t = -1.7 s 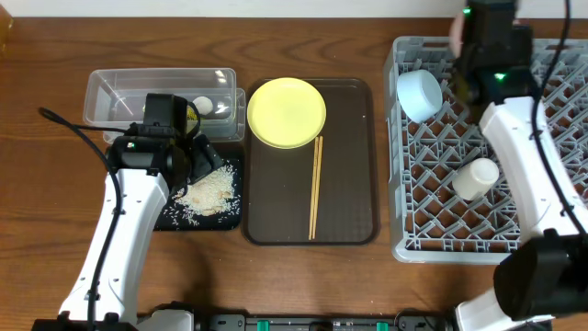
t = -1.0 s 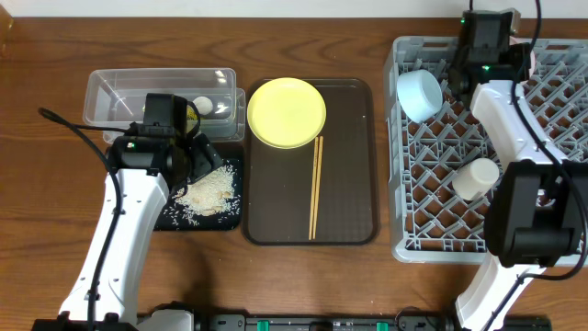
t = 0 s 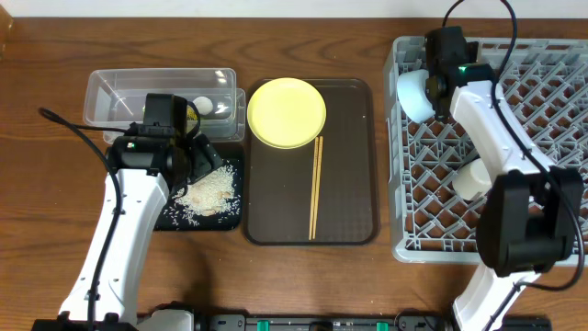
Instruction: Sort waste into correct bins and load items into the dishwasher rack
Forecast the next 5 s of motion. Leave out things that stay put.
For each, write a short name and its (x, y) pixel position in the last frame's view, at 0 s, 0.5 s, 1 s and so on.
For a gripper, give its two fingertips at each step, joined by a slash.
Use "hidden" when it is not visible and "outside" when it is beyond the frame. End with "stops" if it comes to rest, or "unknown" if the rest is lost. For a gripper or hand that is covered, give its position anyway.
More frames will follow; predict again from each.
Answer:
robot's right gripper: (464, 93)/(481, 92) (374, 98)/(395, 94) (324, 167)/(341, 164) (320, 179)/(337, 176) (318, 182)/(335, 180) (319, 184)/(336, 182) (328, 182)/(346, 180) (320, 174)/(339, 171) (318, 182)/(336, 179) (315, 179)/(334, 176) (321, 184)/(336, 182)

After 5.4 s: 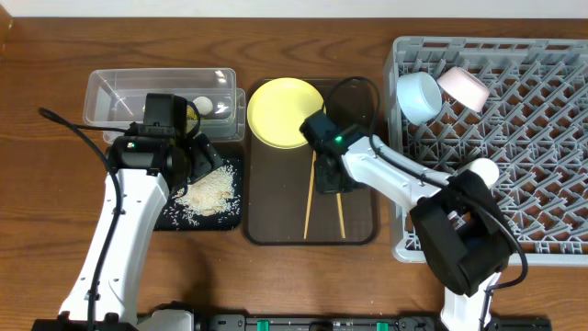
wooden chopstick: (337, 187) (353, 181) hidden hidden hidden hidden hidden hidden hidden hidden hidden
wooden chopstick: (311, 188) (311, 188) (311, 188) (311, 188) (311, 188) (311, 188) (316, 187) (341, 183) (372, 163) (410, 162) (408, 170)
robot's right gripper: (339, 184)/(339, 184) (354, 178)/(354, 178) (410, 147)/(410, 147) (417, 164)/(420, 164) (392, 132)/(408, 132) (320, 157)/(336, 152) (307, 189)/(320, 186) (342, 185)/(342, 185) (381, 142)/(381, 142) (416, 154)/(416, 154) (412, 160)/(416, 160)

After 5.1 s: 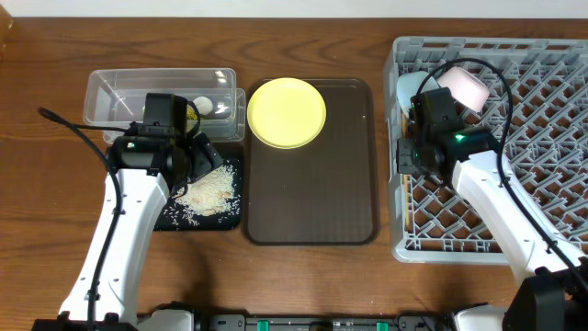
wooden chopstick: (405, 172) (412, 182) stops
yellow plate: (286, 112) (286, 112) (286, 112) (286, 112) (300, 122) (311, 141) (347, 130) (432, 116) (469, 127) (459, 144) (452, 149)
robot's left gripper: (167, 185)/(207, 159) (167, 185)/(207, 159) (167, 185)/(207, 159) (167, 185)/(207, 159) (167, 185)/(207, 159) (167, 186)/(207, 160) (167, 186)/(207, 160) (167, 186)/(207, 160) (167, 186)/(207, 160) (167, 186)/(207, 160) (176, 160)/(220, 143)
robot's right gripper: (410, 157)/(418, 157) (393, 128)/(406, 128) (325, 113)/(345, 109) (315, 126)/(339, 125) (333, 133)/(344, 133) (353, 144)/(353, 144) (375, 126)/(375, 126) (493, 105)/(493, 105) (529, 126)/(529, 126) (480, 126)/(503, 125) (460, 108)/(503, 113)

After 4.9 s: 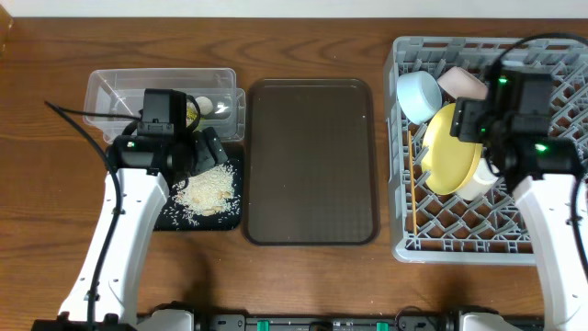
robot's left gripper: (174, 170)/(216, 150) (182, 176)/(230, 166) (164, 199)/(213, 188) (154, 205)/(205, 193) (154, 205)/(205, 193) (154, 205)/(205, 193) (154, 205)/(205, 193) (154, 205)/(205, 193) (154, 205)/(205, 193) (154, 205)/(205, 193) (154, 199)/(204, 187)
robot's right gripper: (459, 108)/(500, 112) (461, 143)/(503, 155) (466, 163)/(517, 174) (460, 194)/(511, 207) (456, 198)/(508, 209) (460, 165)/(518, 169) (446, 178)/(502, 177) (428, 189)/(480, 184) stops

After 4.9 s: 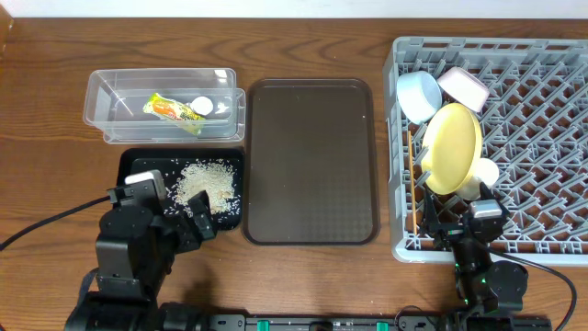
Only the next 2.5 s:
robot's left gripper: (153, 206)/(204, 193) (162, 190)/(208, 183) (169, 187)/(217, 187) stops

